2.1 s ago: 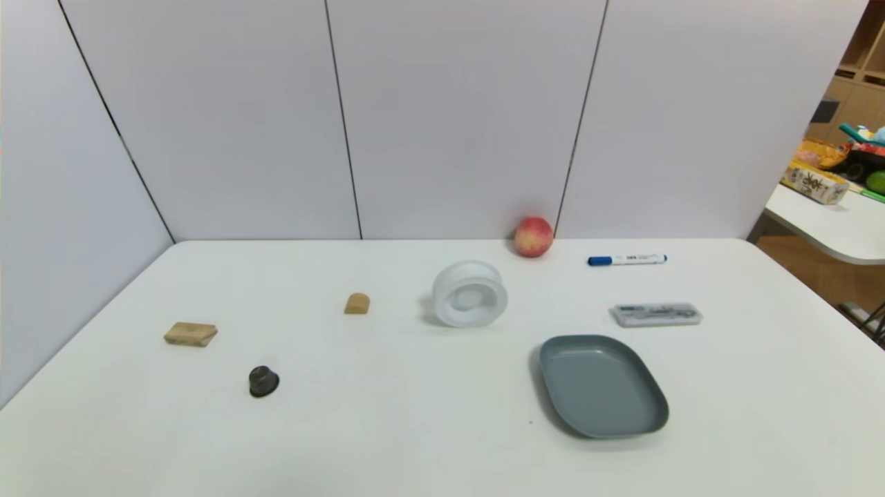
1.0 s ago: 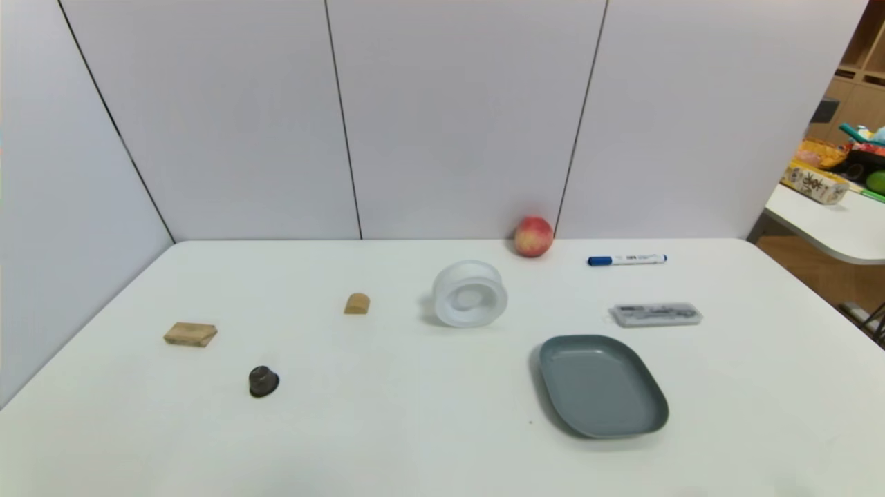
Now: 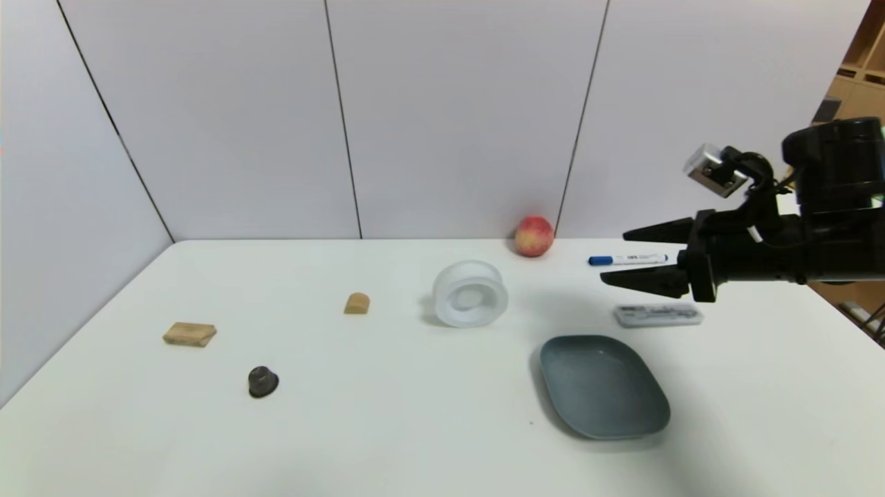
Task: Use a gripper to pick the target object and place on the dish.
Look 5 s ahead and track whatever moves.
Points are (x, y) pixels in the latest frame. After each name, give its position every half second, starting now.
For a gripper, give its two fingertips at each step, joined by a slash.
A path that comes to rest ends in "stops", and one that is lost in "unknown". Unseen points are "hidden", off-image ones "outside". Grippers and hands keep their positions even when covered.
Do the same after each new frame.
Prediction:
white tape spool: (470, 294) (470, 294) (470, 294) (470, 294) (470, 294) (470, 294) (470, 293) (470, 290) (491, 273) (544, 265) (595, 287)
robot's right gripper: (596, 273)/(619, 233) (560, 301)/(553, 248) (515, 308)/(509, 258) (493, 312)/(489, 265) (479, 314)/(475, 268) (466, 315)/(462, 269) (461, 306)/(459, 278) (461, 298)/(460, 283) (478, 282)/(477, 268) (535, 267)/(534, 254) (591, 289)/(588, 274)

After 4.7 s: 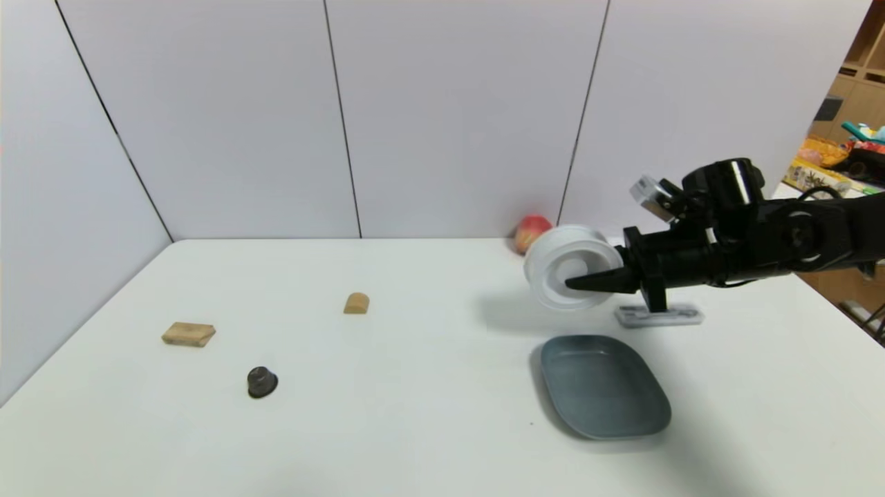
white tape spool: (574, 268) (614, 304) (633, 332) (620, 347) (608, 363) (600, 369) stops
robot's right gripper: (563, 278)/(562, 264) (611, 306)/(608, 288) (625, 354)/(620, 332) (613, 372)/(608, 349) (610, 379)/(601, 342) (621, 378)/(608, 322) (685, 364)/(675, 299) (777, 375)/(773, 297) (825, 407)/(857, 338) (841, 389)/outside (867, 466)/outside

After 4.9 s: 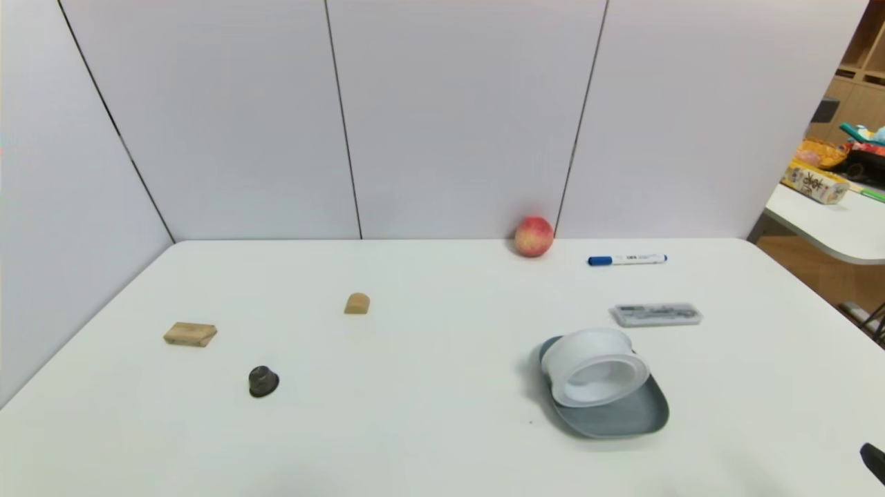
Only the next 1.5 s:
robot's right gripper: (865, 443)/outside outside outside outside

